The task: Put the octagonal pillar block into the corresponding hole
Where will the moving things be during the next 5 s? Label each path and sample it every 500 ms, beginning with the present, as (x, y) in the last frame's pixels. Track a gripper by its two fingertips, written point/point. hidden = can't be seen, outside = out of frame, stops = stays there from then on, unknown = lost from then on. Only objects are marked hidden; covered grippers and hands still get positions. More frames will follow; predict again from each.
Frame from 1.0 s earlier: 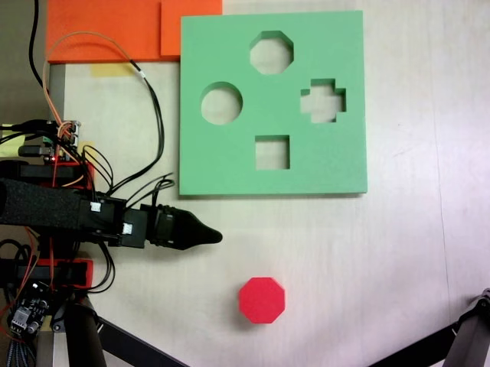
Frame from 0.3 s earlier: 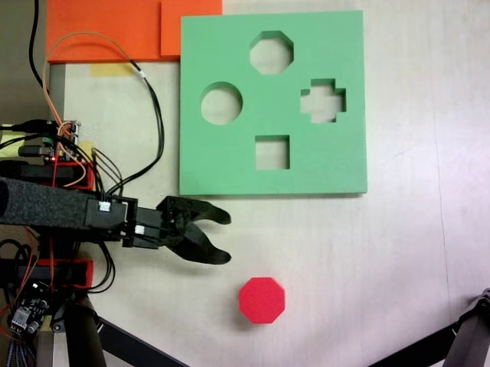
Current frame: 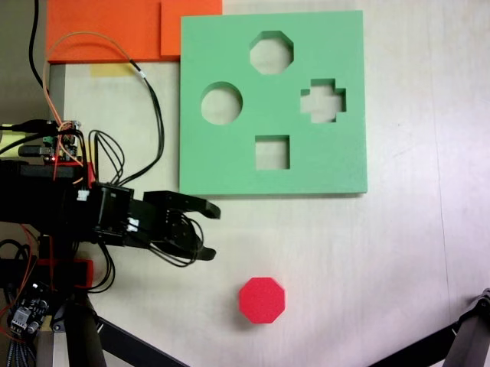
red octagonal pillar block: (263, 300) (263, 300) (263, 300) (263, 300) (265, 300) (255, 270) (233, 119) (268, 57) (262, 50) (263, 45) (270, 43)
black robot gripper: (219, 213)/(215, 254) (232, 261)/(226, 308) (269, 279)/(260, 329) (269, 279)/(256, 335) (270, 280)/(258, 329) (256, 248)/(247, 296) (226, 101)/(220, 148) (256, 41)/(255, 88) (254, 30)/(253, 76) (260, 22)/(264, 67) (267, 21)/(274, 66)

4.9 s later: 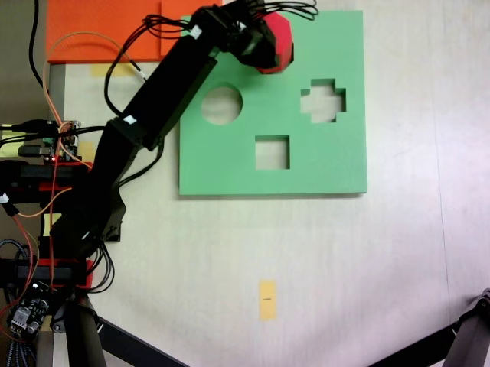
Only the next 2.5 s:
black robot gripper: (267, 21)/(274, 65) (267, 24)/(273, 69) (262, 21)/(267, 75) (250, 34)/(269, 93) (237, 124)/(248, 156) (224, 213)/(227, 220)

